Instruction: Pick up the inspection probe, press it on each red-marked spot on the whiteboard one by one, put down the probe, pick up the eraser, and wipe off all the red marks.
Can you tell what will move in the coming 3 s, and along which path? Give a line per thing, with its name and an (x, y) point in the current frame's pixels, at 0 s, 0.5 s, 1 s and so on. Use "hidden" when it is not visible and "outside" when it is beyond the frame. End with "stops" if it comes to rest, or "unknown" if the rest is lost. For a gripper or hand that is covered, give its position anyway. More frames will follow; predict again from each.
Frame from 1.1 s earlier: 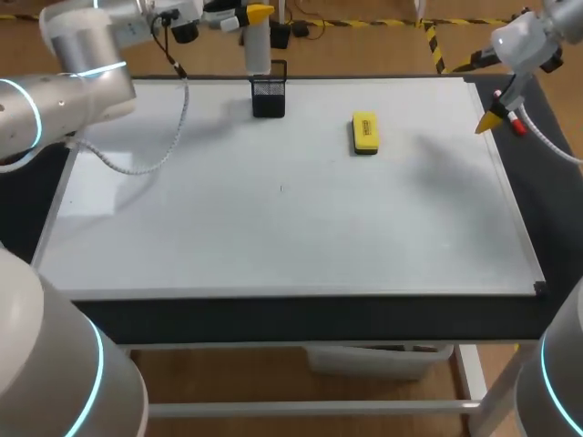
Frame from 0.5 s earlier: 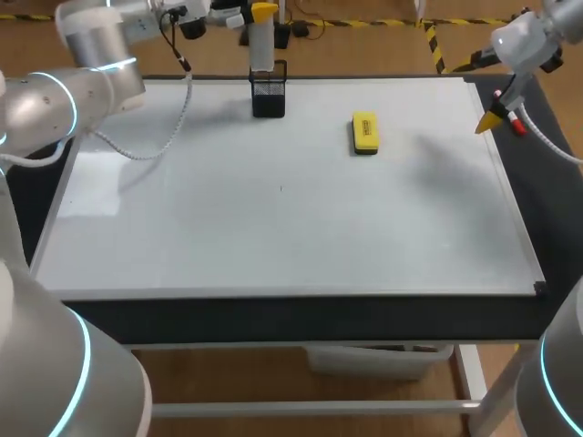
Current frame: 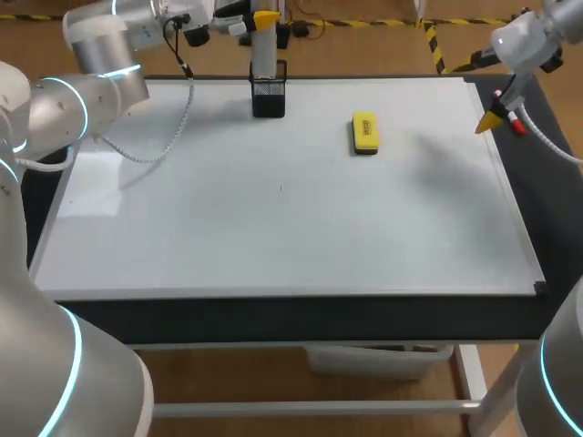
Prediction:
gray cylindrical inspection probe: (263, 31) (266, 43) (267, 53) (267, 61) stops
robot's left gripper: (273, 5) (276, 17) (274, 30) (276, 37) (275, 41) (271, 37) (255, 35)

